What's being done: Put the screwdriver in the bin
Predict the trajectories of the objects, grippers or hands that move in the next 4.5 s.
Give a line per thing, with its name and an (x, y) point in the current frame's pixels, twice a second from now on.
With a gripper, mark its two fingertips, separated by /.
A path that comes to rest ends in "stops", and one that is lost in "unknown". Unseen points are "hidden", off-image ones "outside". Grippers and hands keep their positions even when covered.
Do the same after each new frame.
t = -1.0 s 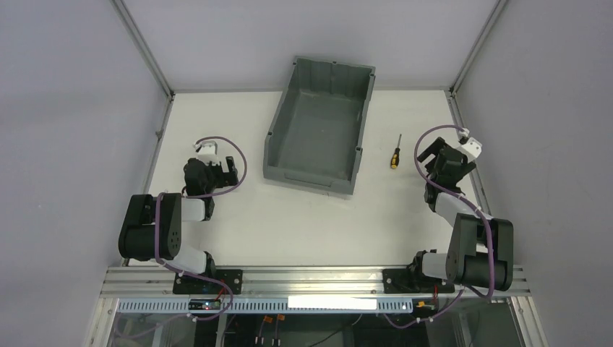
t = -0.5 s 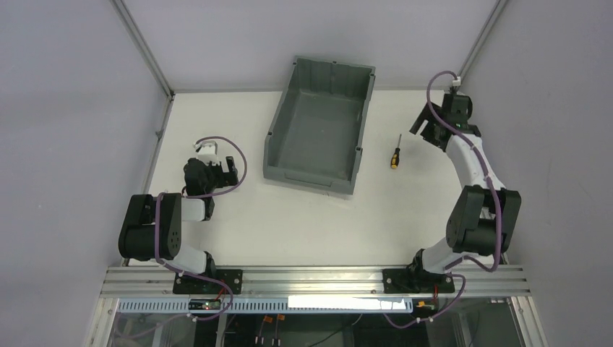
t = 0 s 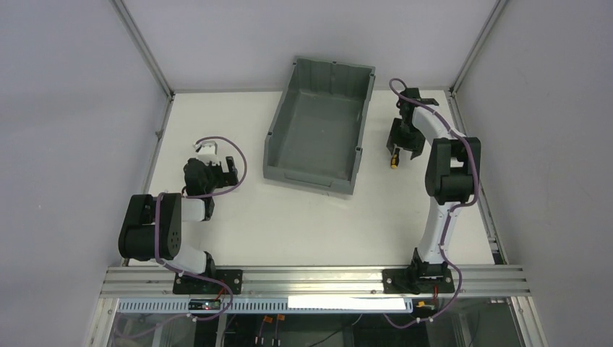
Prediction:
black and yellow screwdriver: (396, 154) (398, 154) (399, 95) hidden (317, 142) stops
right gripper: (389, 151)/(412, 158) (393, 155)/(404, 158) (394, 99)/(402, 101) (337, 106)/(345, 108) (312, 138)/(321, 139) (307, 141)/(327, 145) (307, 123)/(339, 128) (346, 135)/(382, 145) (403, 164)/(440, 182) (406, 168)/(442, 188)

